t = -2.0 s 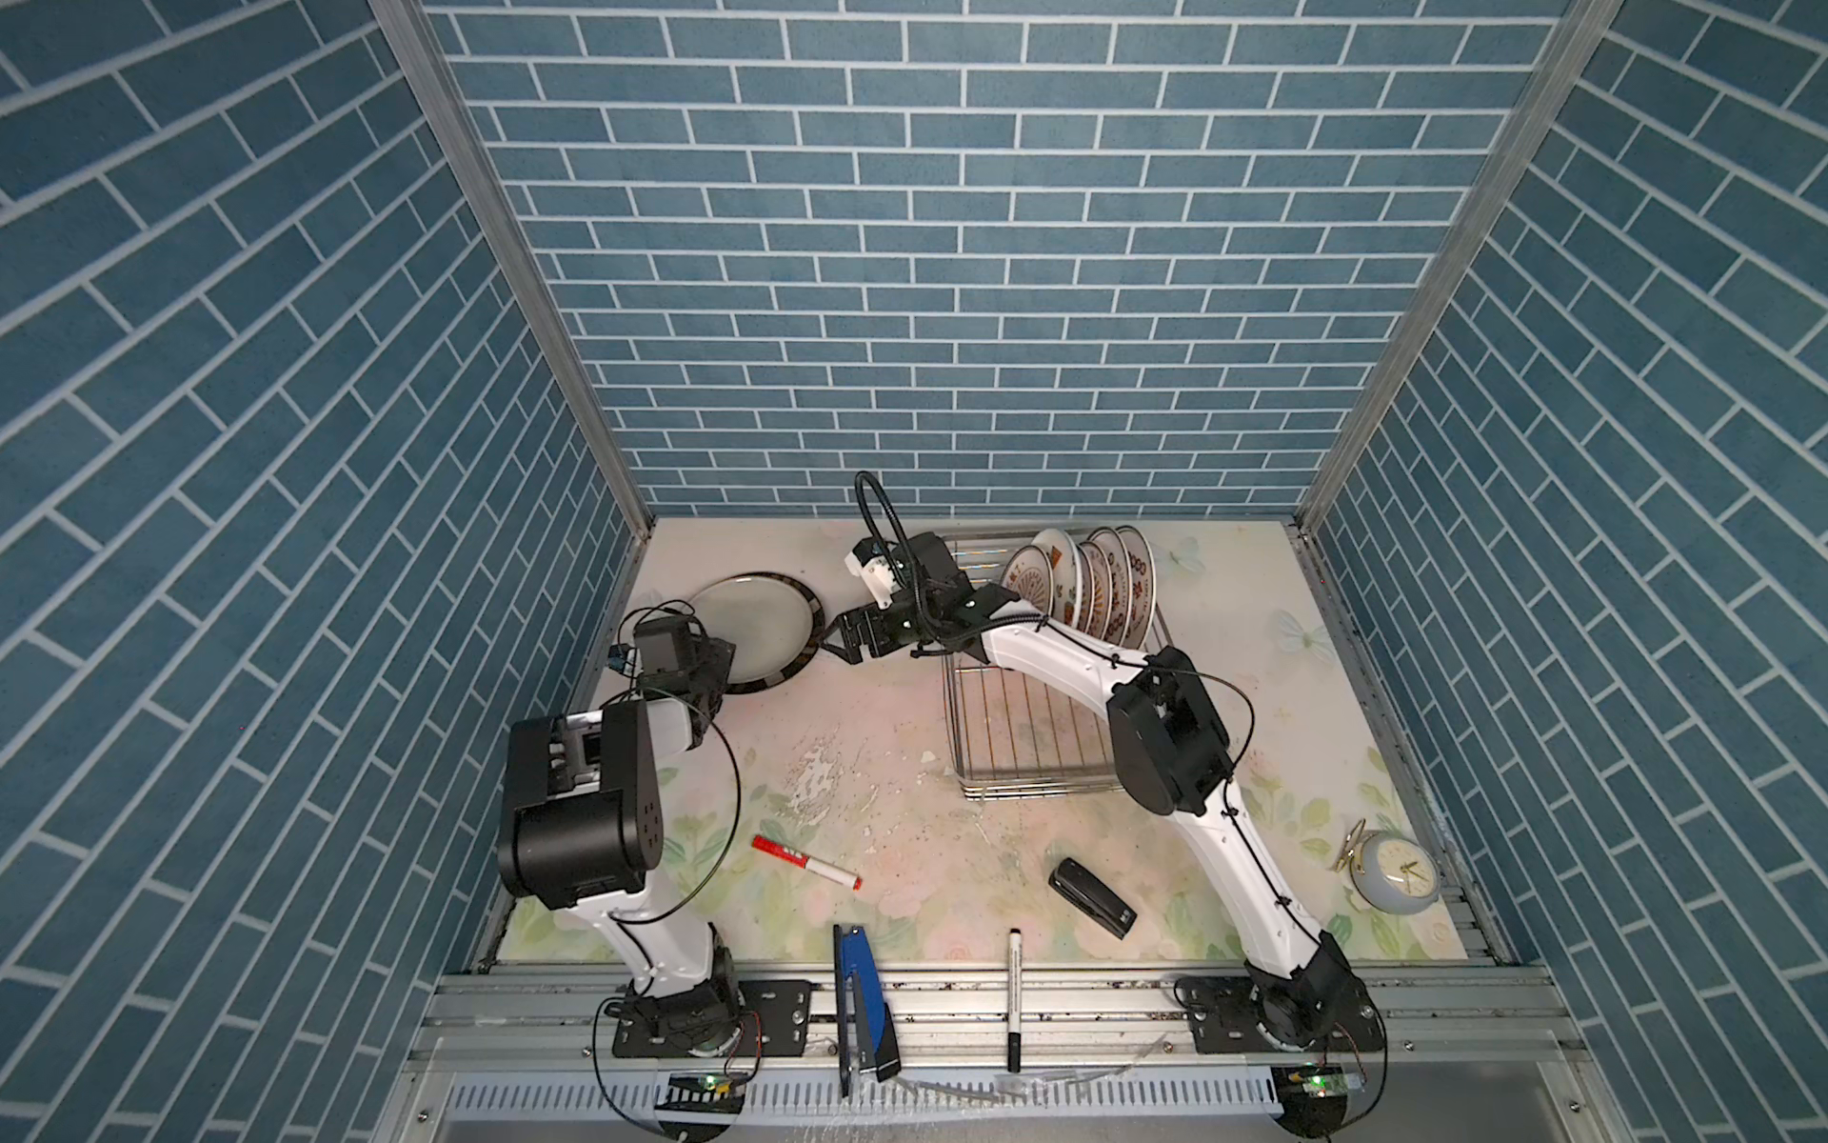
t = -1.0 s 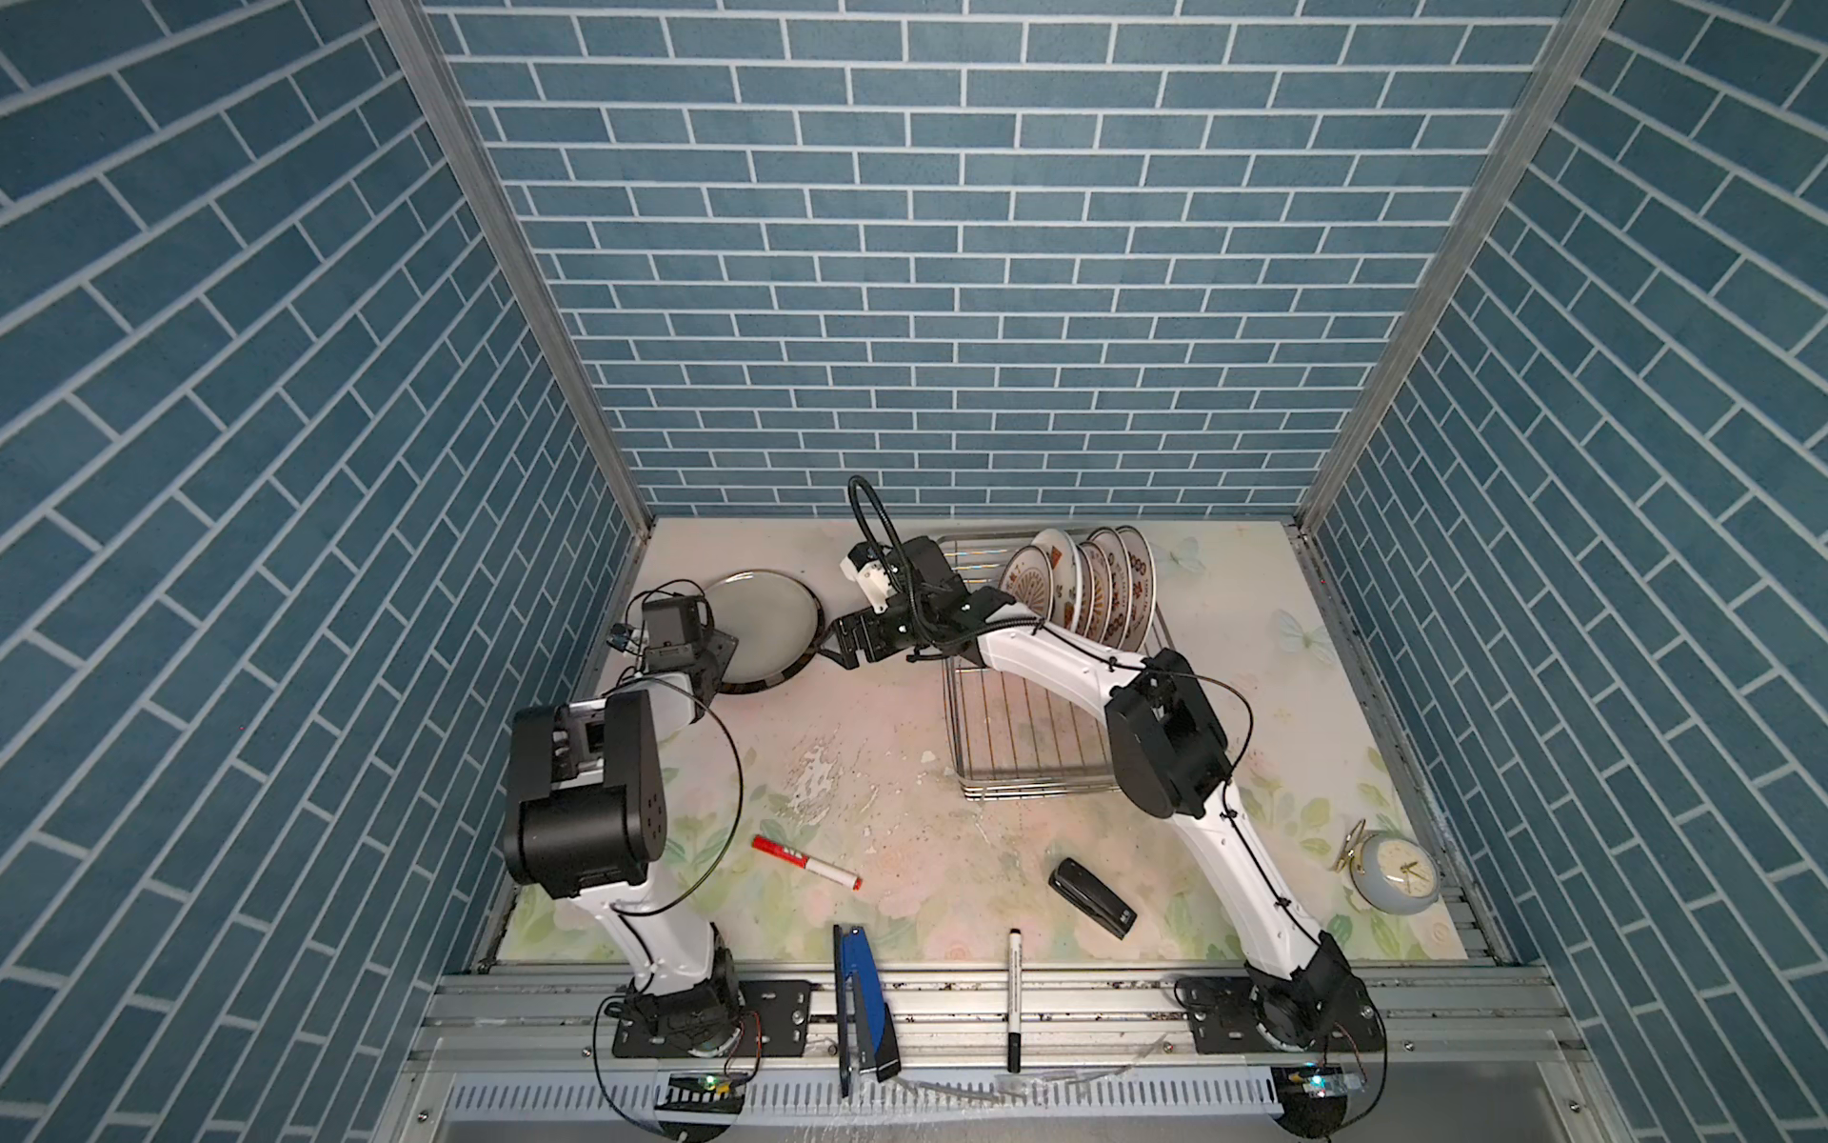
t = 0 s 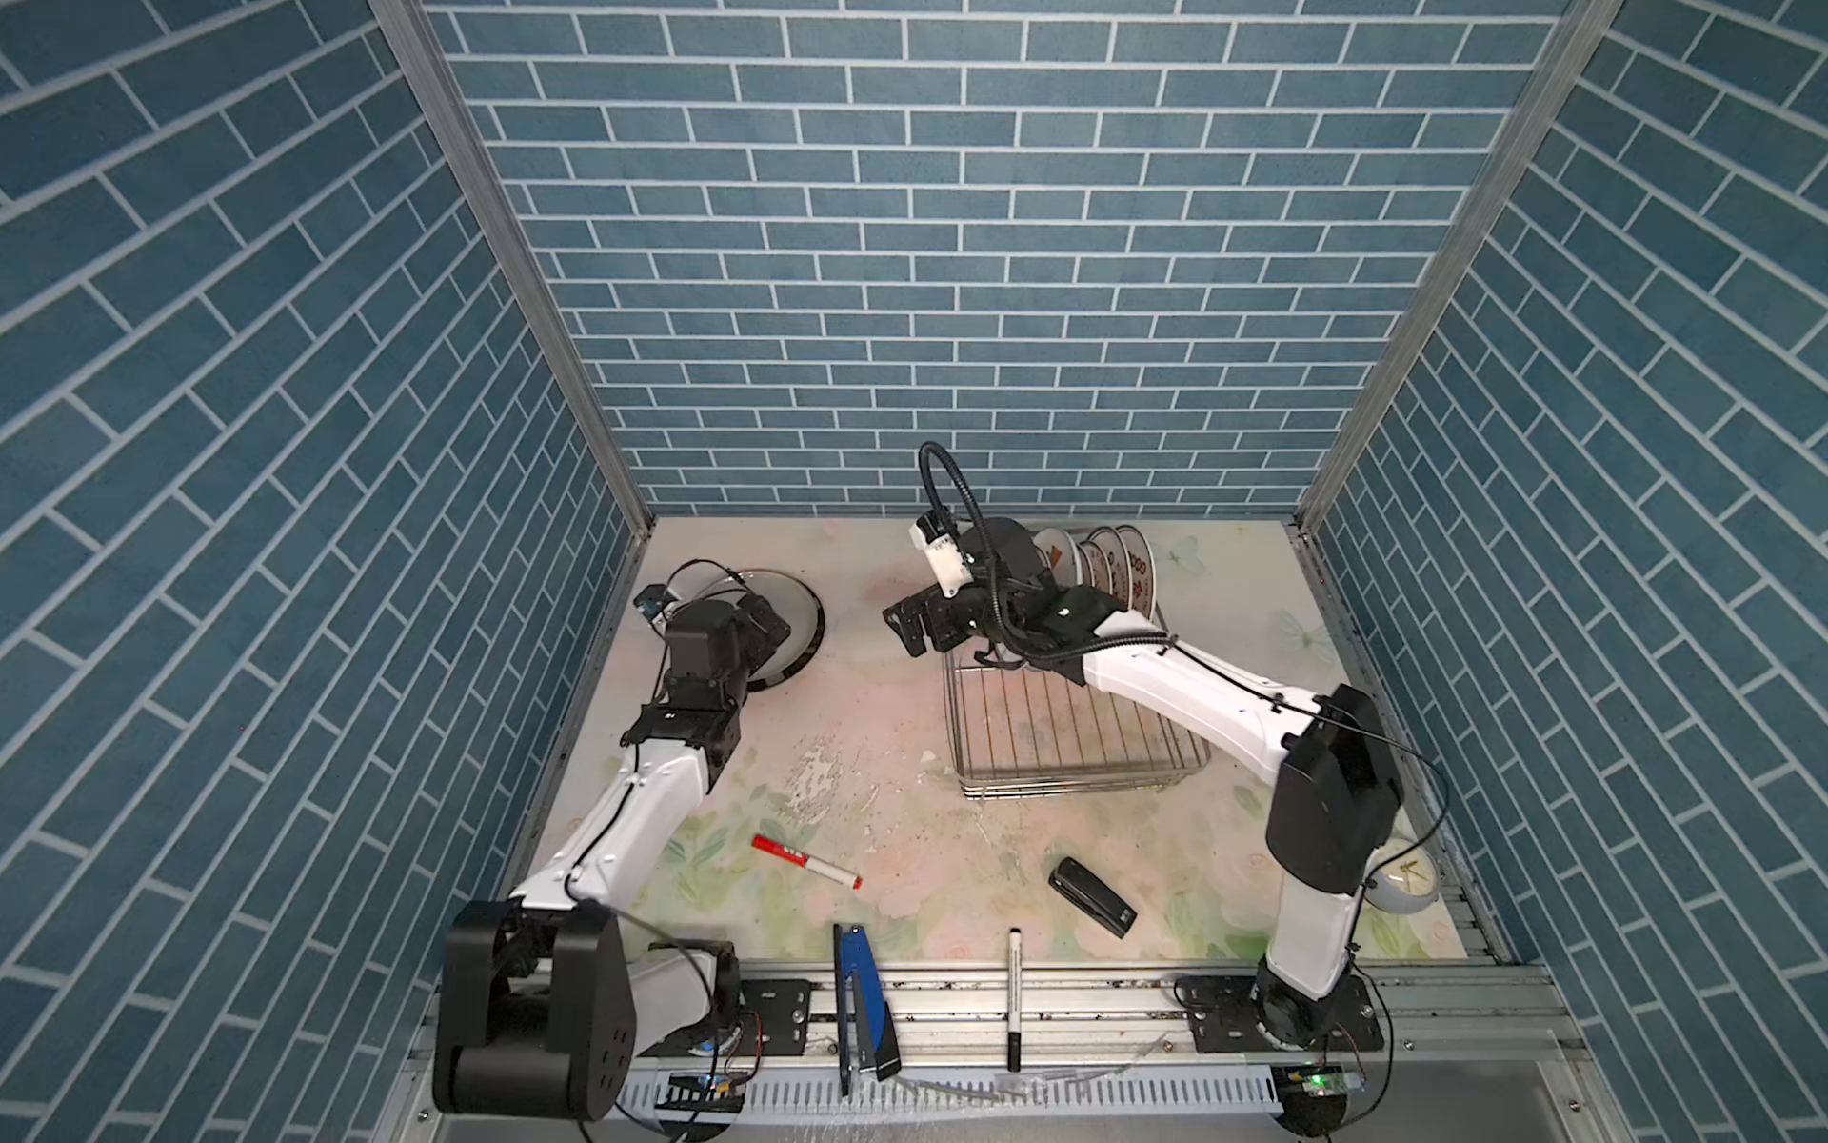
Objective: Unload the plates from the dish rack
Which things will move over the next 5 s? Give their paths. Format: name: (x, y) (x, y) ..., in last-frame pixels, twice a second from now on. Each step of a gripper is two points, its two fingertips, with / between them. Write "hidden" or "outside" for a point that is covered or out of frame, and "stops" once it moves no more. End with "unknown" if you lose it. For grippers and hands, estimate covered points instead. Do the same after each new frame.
robot's left gripper: (711, 650)/(762, 601) (857, 643)/(917, 640) (934, 664)/(987, 682) (954, 666)/(1006, 685) (960, 661)/(1012, 678) (960, 660)/(1011, 677) (944, 663)/(997, 678) stops
robot's right gripper: (884, 617)/(943, 585) (984, 597)/(1053, 567) (1062, 576)/(1114, 562) (1063, 576)/(1094, 570) (1062, 571)/(1080, 568) (1064, 564)/(1078, 563) (1064, 559)/(1076, 558) (1062, 556)/(1069, 555) (1056, 553)/(1062, 551) (1071, 531)/(1078, 529) (1090, 535)/(1098, 534)

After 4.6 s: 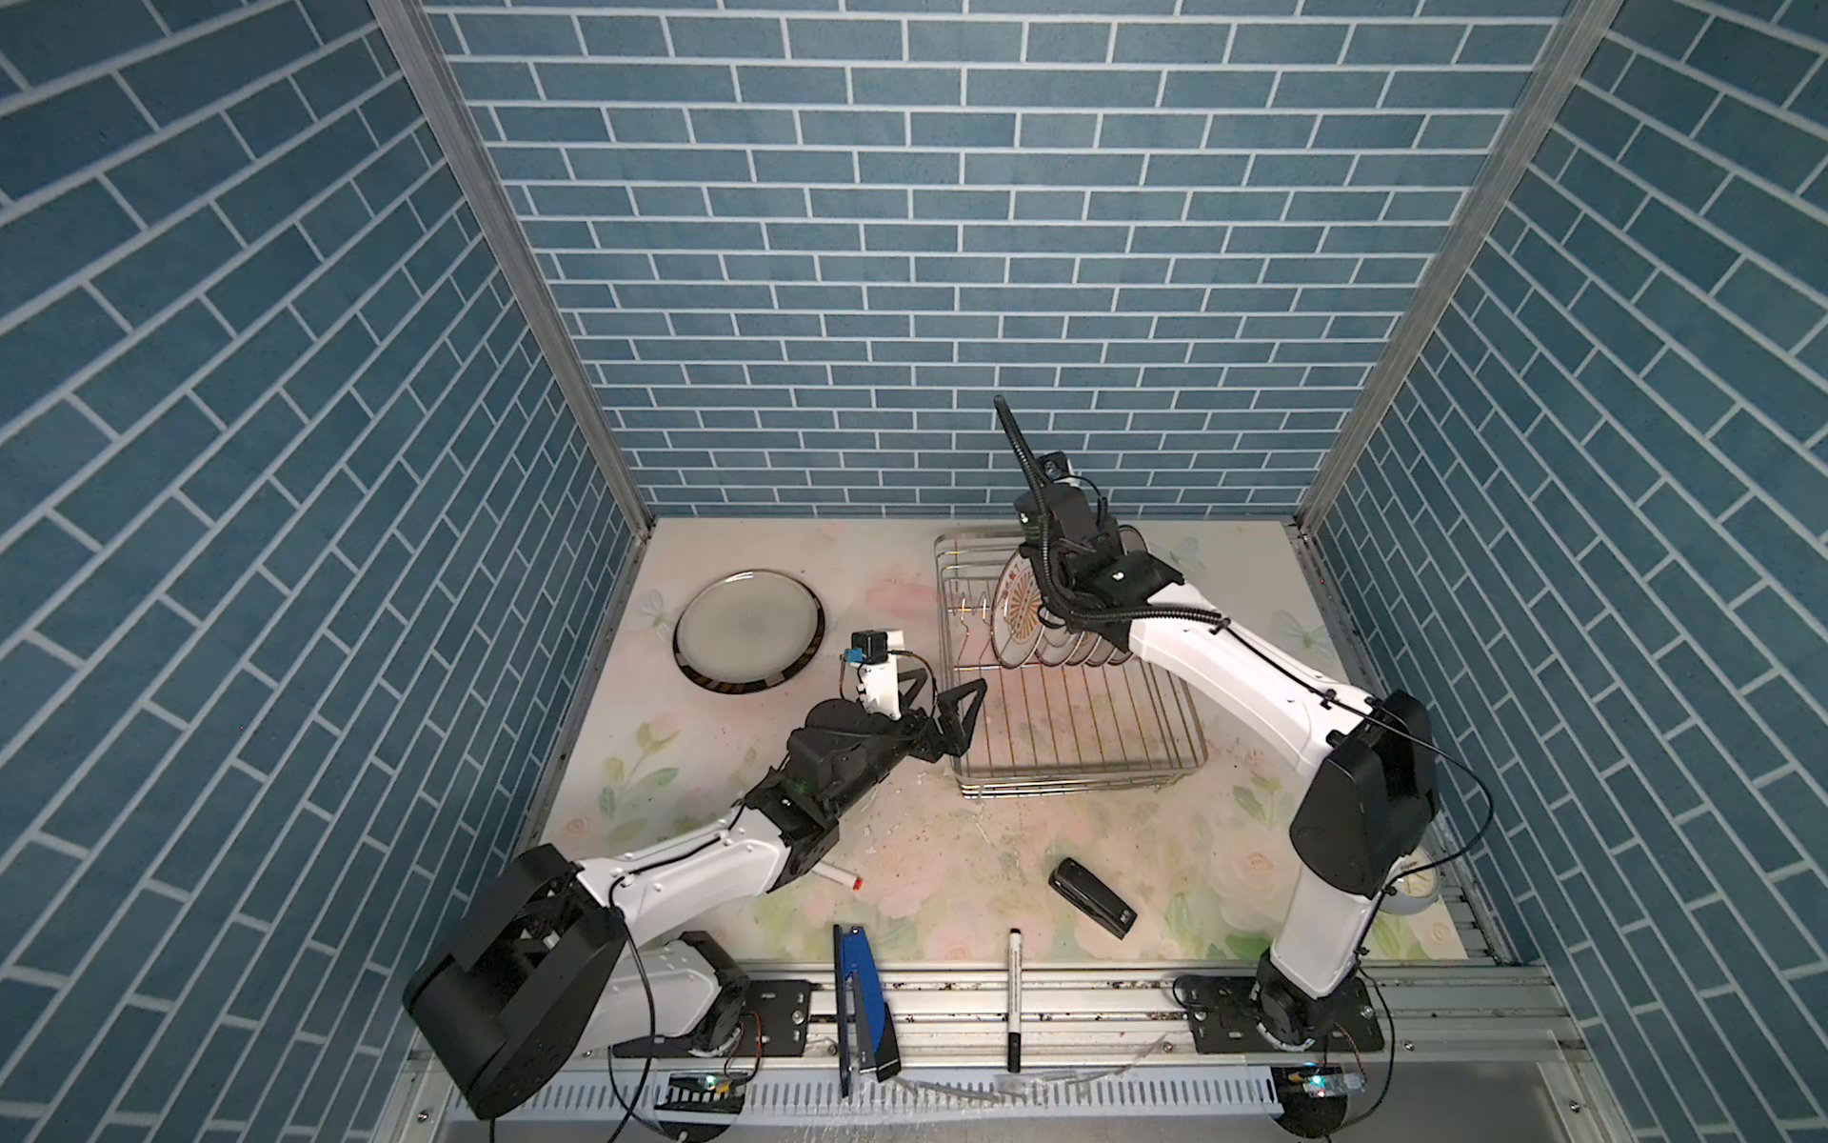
white watermelon-pattern plate: (1060, 574) (1071, 572) (1085, 586) (1076, 605) (1061, 625) (1045, 646) (1034, 637) (1037, 634) (1037, 634) (1030, 648) (1012, 658)
robot's left gripper: (929, 673)/(984, 685) (935, 671)/(989, 686) (940, 672)/(993, 687) (950, 676)/(1000, 694) (962, 670)/(1009, 690) (961, 661)/(998, 676) (974, 663)/(989, 667) (979, 661)/(986, 661) (981, 661)/(986, 660) (979, 667)/(982, 666) (959, 692)/(963, 690)
robot's right gripper: (1075, 527)/(1082, 526) (1098, 536)/(1106, 535) (1125, 541)/(1134, 540) (1170, 570)/(1179, 570) (1156, 591)/(1163, 591) (1113, 606)/(1117, 607) (1103, 599)/(1106, 599) (1100, 596)/(1103, 596) (1090, 597)/(1100, 598) (1076, 603)/(1098, 604) (1071, 596)/(1102, 599)

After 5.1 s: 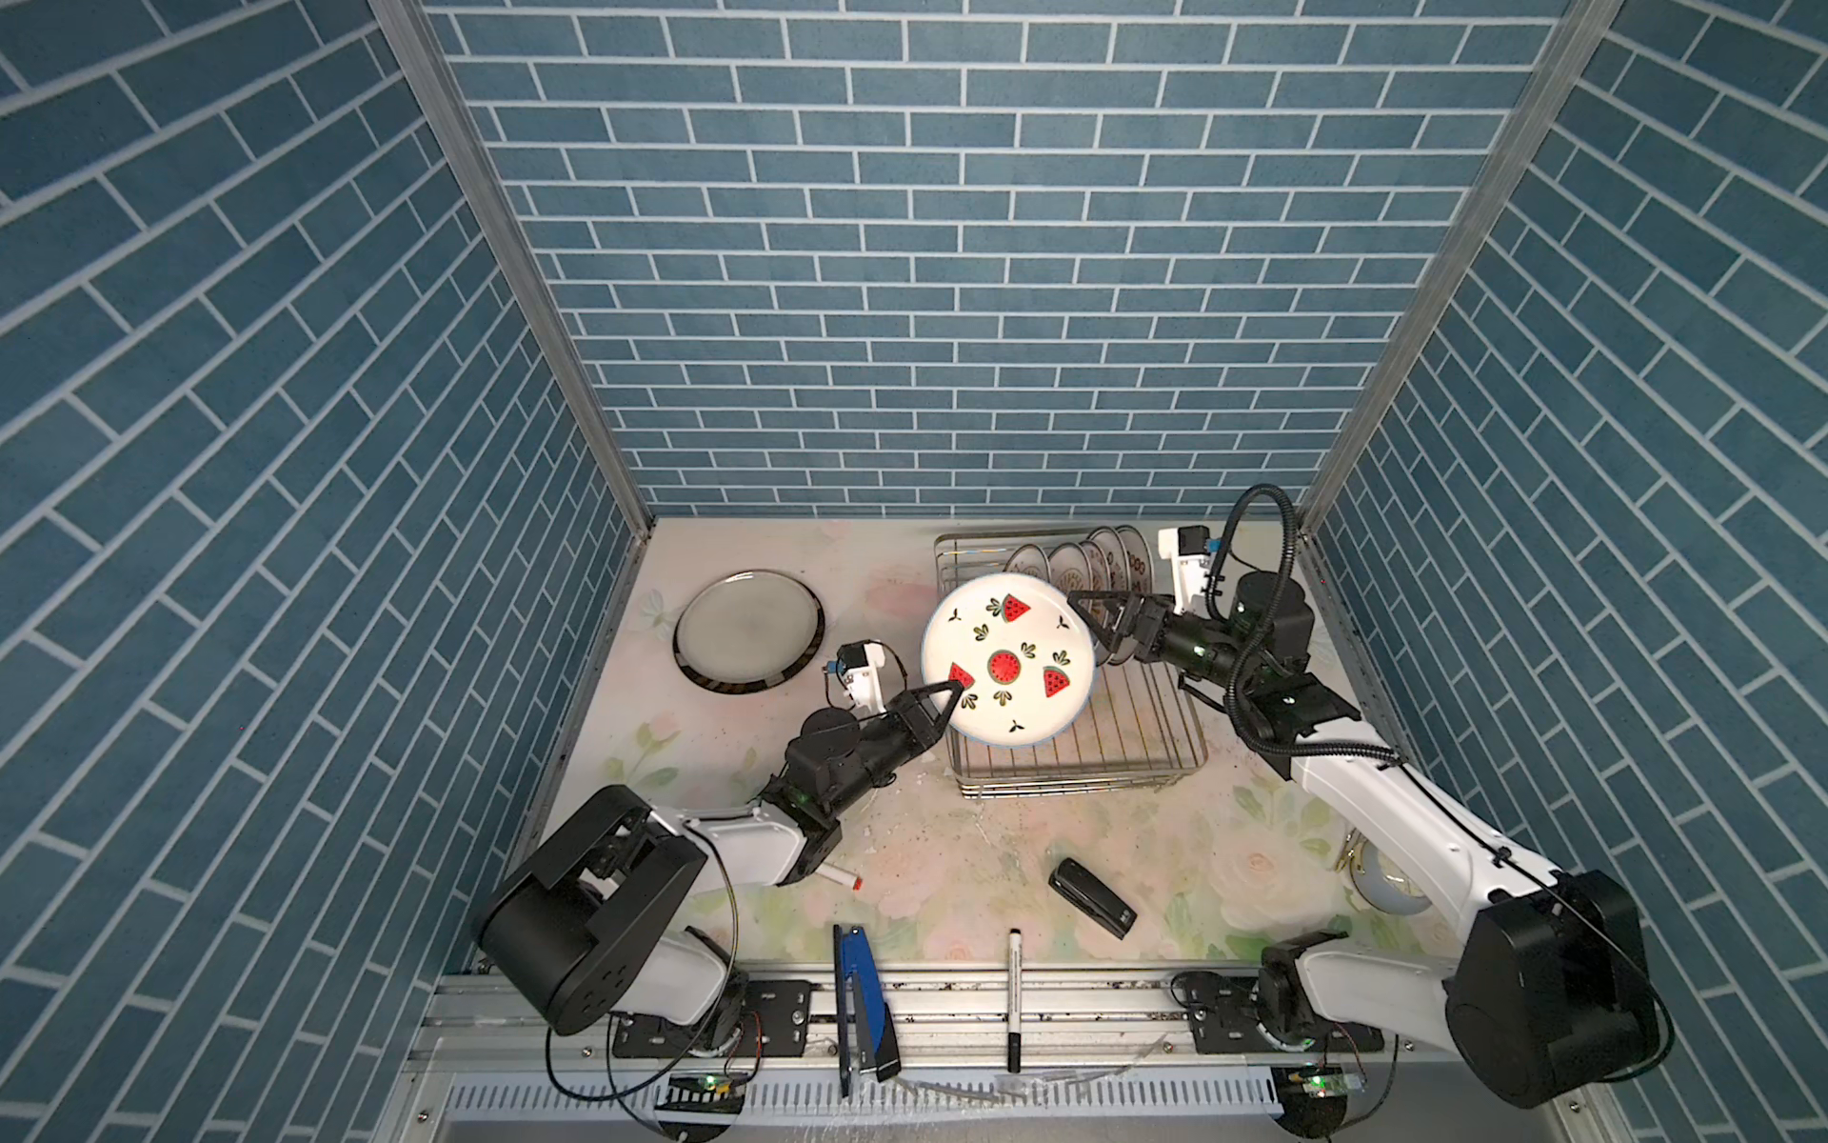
white watermelon-pattern plate: (1008, 660) (984, 644) (953, 636) (916, 624) (847, 625) (780, 628) (745, 645) stops
robot's left gripper: (957, 686)/(960, 684) (935, 679)/(937, 676) (924, 677)/(925, 674) (885, 669)/(888, 666) (812, 665)/(814, 661) (747, 672)/(749, 667) (725, 692)/(726, 686) (716, 687)/(717, 680) (716, 673)/(718, 667) (713, 667)/(715, 660) (712, 660)/(717, 649)
robot's right gripper: (1071, 597)/(1103, 600) (1057, 595)/(1091, 593) (1027, 609)/(1067, 599) (1010, 622)/(1056, 607) (950, 629)/(1000, 605) (882, 626)/(934, 602) (847, 604)/(901, 582) (817, 614)/(868, 590) (815, 632)/(865, 603) stops

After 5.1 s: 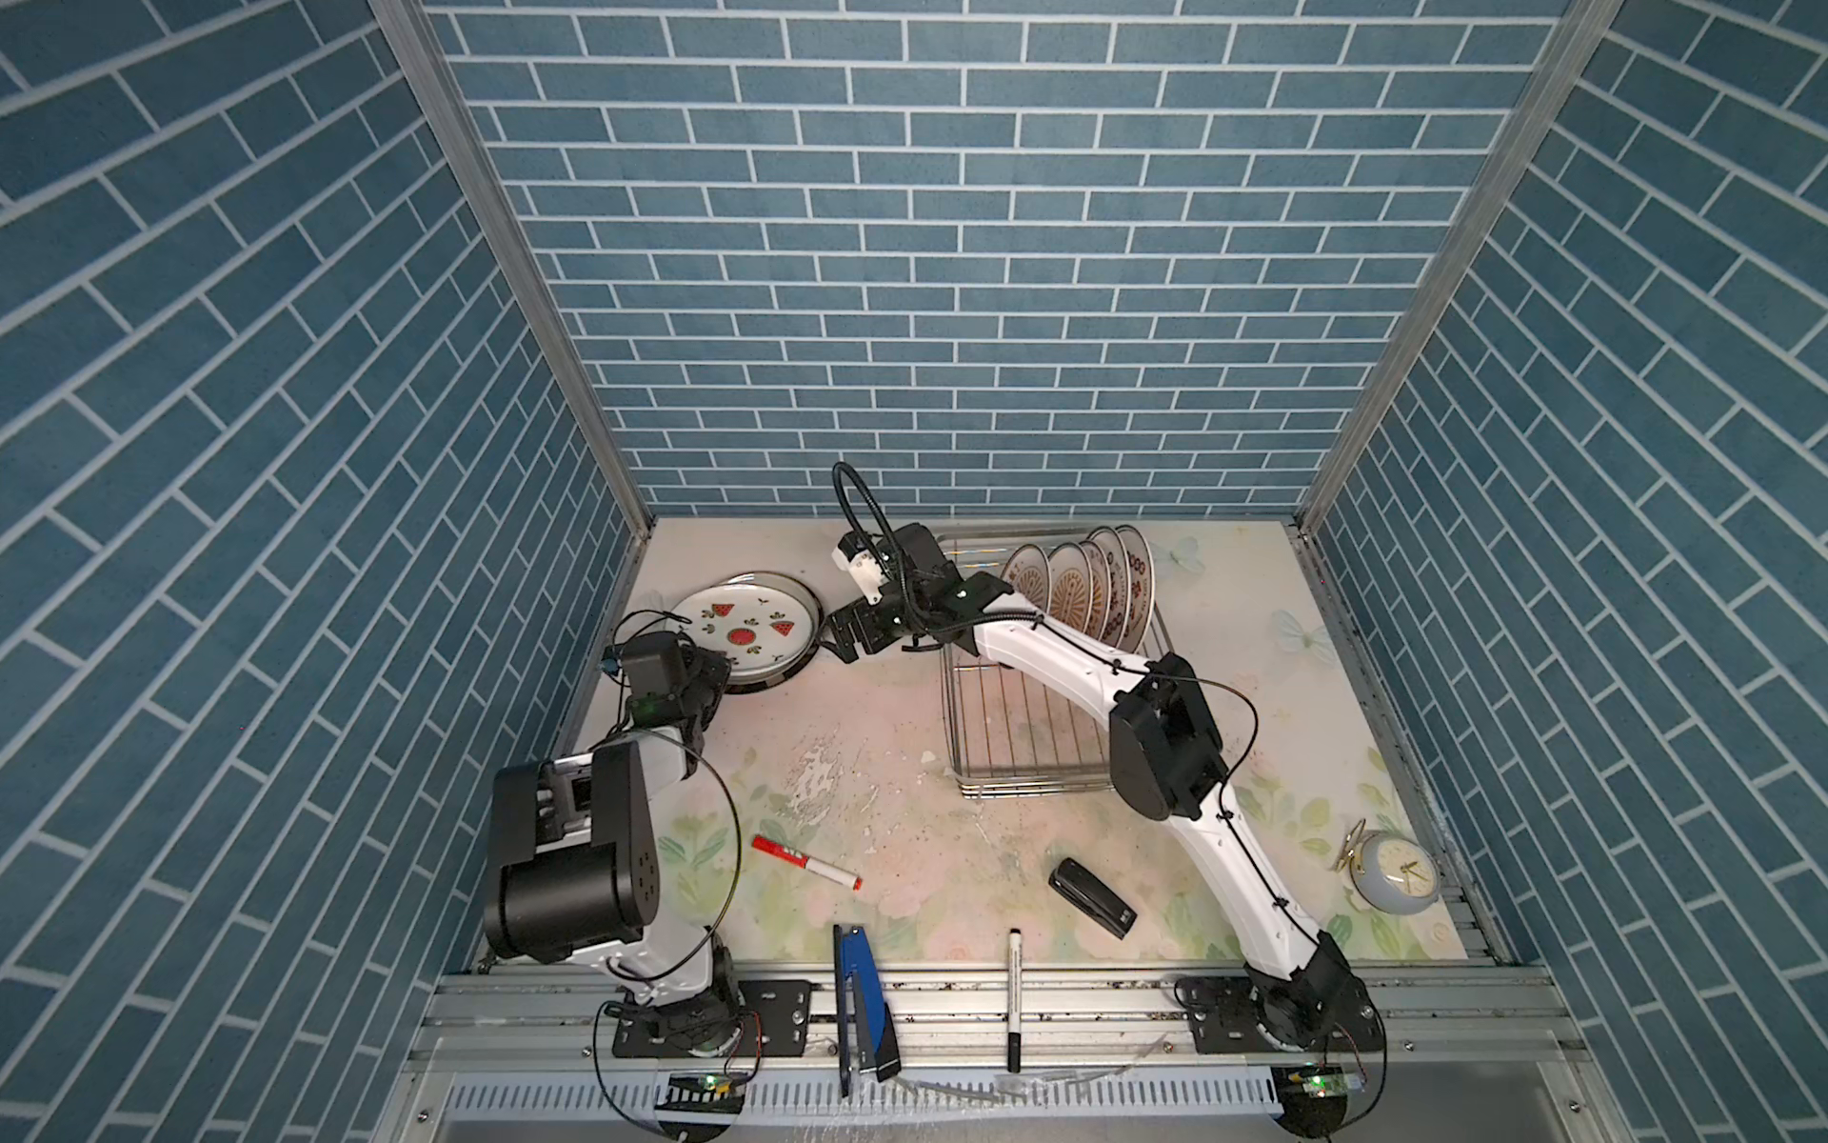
robot's left gripper: (713, 665)/(717, 653) (712, 679)/(720, 659) (706, 683)/(716, 663) (704, 677)/(717, 657) (678, 674)/(703, 639) (710, 671)/(765, 623) (867, 650)/(929, 637) (991, 653)/(1053, 665) (1017, 649)/(1076, 664) stops
robot's right gripper: (814, 640)/(863, 612) (814, 642)/(862, 614) (815, 645)/(864, 617) (813, 649)/(862, 620) (820, 654)/(872, 621) (881, 643)/(940, 606) (1042, 646)/(1118, 624) (1117, 620)/(1175, 616) (1107, 573)/(1143, 572) stops

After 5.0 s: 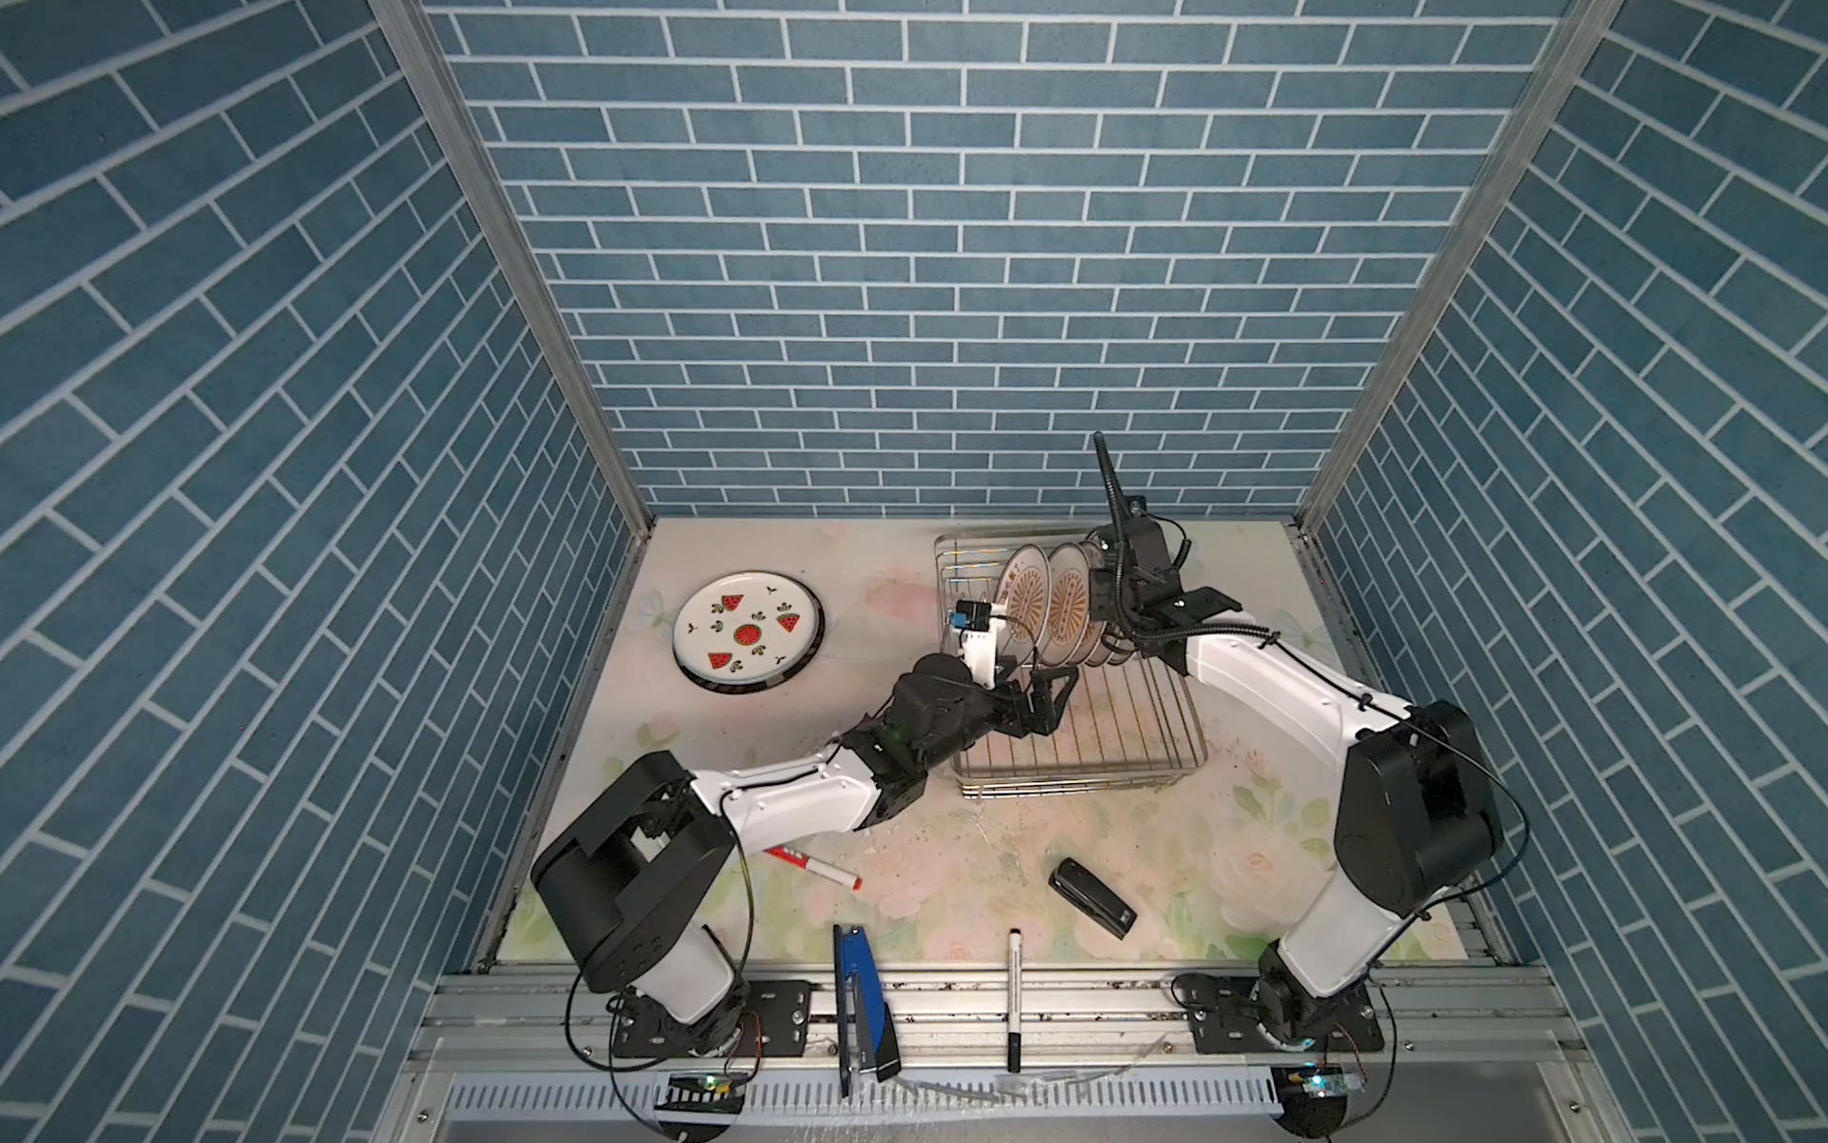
white plate with red characters: (1108, 592) (1108, 592) (1109, 589) (1113, 577) (1119, 569) (1135, 564) (1140, 567) (1121, 585) (1083, 612) (1063, 633) (1053, 642)
robot's left gripper: (1019, 660)/(1076, 672) (1014, 658)/(1073, 669) (1001, 660)/(1059, 666) (994, 663)/(1052, 667) (990, 664)/(1047, 667) (988, 660)/(1044, 662) (985, 654)/(1041, 654) (999, 642)/(1052, 650) (954, 637)/(1006, 651) (980, 651)/(1007, 661) (1000, 658)/(1005, 659)
robot's right gripper: (1115, 576)/(1129, 575) (1128, 575)/(1135, 575) (1126, 576)/(1132, 576) (1127, 567)/(1133, 566) (1142, 561)/(1148, 561) (1173, 558)/(1180, 558) (1204, 566)/(1211, 566) (1193, 581)/(1199, 581) (1151, 604)/(1156, 603) (1131, 624)/(1133, 622) (1117, 629)/(1120, 628)

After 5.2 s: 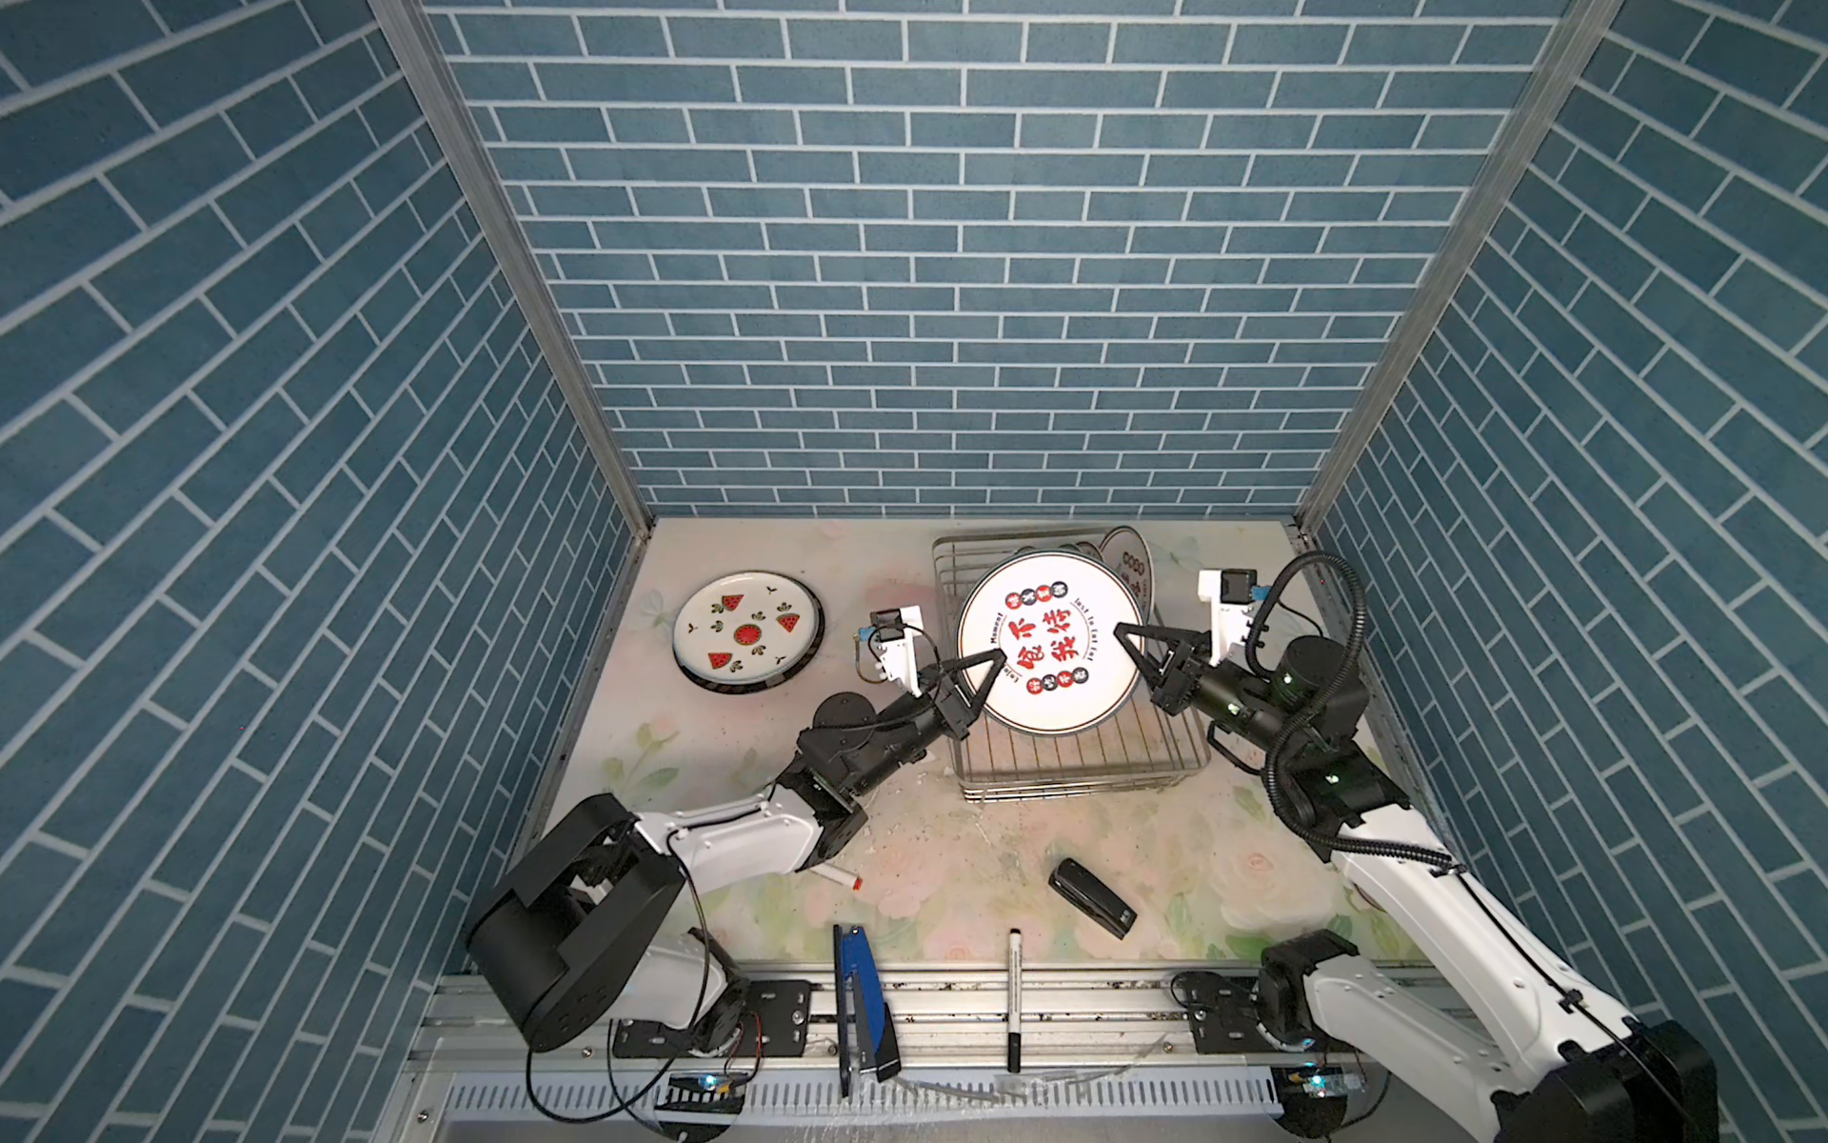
white plate with red characters: (1051, 643) (993, 633) (934, 624) (888, 643) (848, 680) (849, 699) stops
robot's left gripper: (999, 654)/(1002, 654) (977, 664)/(980, 664) (917, 645)/(920, 644) (833, 663)/(835, 660) (817, 710)/(819, 706) (820, 730)/(822, 726) (825, 739)/(827, 734) (831, 734)/(834, 728) (827, 741)/(839, 715) (793, 745)/(817, 694) (795, 724)/(831, 690)
robot's right gripper: (1117, 628)/(1120, 627) (1094, 640)/(1114, 634) (1049, 654)/(1085, 634) (972, 690)/(1013, 655) (908, 725)/(950, 680) (877, 727)/(921, 680) (871, 729)/(916, 683) (872, 733)/(918, 688) (869, 728)/(915, 683) (873, 731)/(919, 685) (923, 680)/(978, 630)

